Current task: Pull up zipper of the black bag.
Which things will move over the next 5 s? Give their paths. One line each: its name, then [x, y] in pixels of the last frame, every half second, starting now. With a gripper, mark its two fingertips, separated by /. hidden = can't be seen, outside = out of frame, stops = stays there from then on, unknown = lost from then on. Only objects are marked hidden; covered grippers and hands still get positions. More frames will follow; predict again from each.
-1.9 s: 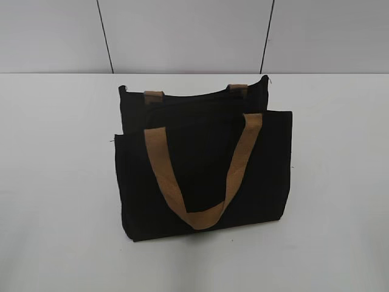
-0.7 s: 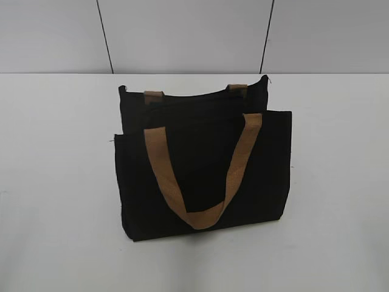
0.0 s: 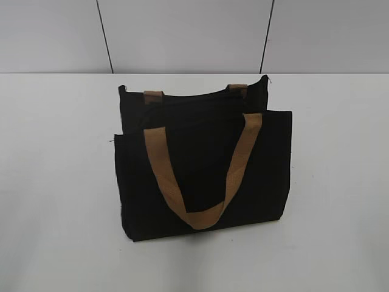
robot's left gripper: outside [8, 166]/[23, 184] [78, 168]/[85, 187] [109, 166]/[115, 185] [121, 172]/[126, 191] [131, 180]/[134, 201] [133, 169]/[136, 189] [133, 174]/[136, 192] [137, 176]/[140, 193] [139, 177]/[141, 186] [135, 178]/[135, 181]

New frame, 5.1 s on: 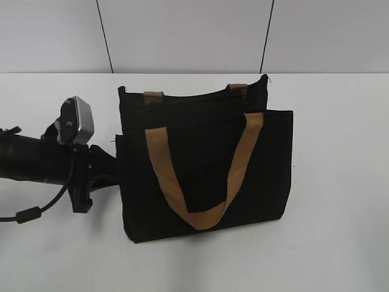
black tote bag with brown handles: [203, 161] [198, 160] [194, 159] stops
robot's left gripper: [130, 172]/[131, 176] [90, 91]/[91, 95] [52, 28]/[55, 34] [65, 48]/[68, 53] [79, 86]/[81, 90] [79, 86]/[81, 90] [79, 86]/[81, 90] [79, 86]/[81, 90] [79, 86]/[81, 90] [76, 88]/[78, 92] [69, 112]/[71, 116]
robot's right gripper: outside outside outside [323, 61]/[336, 53] [171, 95]/[186, 77] [114, 110]/[126, 92] [119, 99]/[129, 85] [119, 115]/[129, 102] [120, 111]/[128, 100] [124, 105]/[124, 105] [134, 93]/[134, 93]

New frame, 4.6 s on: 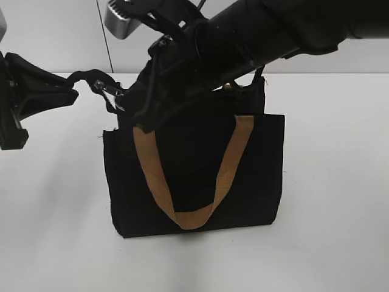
robot's left gripper: [75, 91]/[77, 96] [64, 122]/[65, 127] [45, 132]/[46, 136] [41, 131]/[41, 132] [41, 131]/[41, 132] [41, 131]/[42, 133] outside/[24, 91] outside outside outside outside
robot's right gripper: [124, 104]/[124, 104] [136, 97]/[136, 97] [142, 98]/[142, 98] [213, 77]/[213, 77] [269, 95]/[269, 95] [277, 95]/[279, 92] [317, 74]/[341, 63] outside outside outside [372, 158]/outside

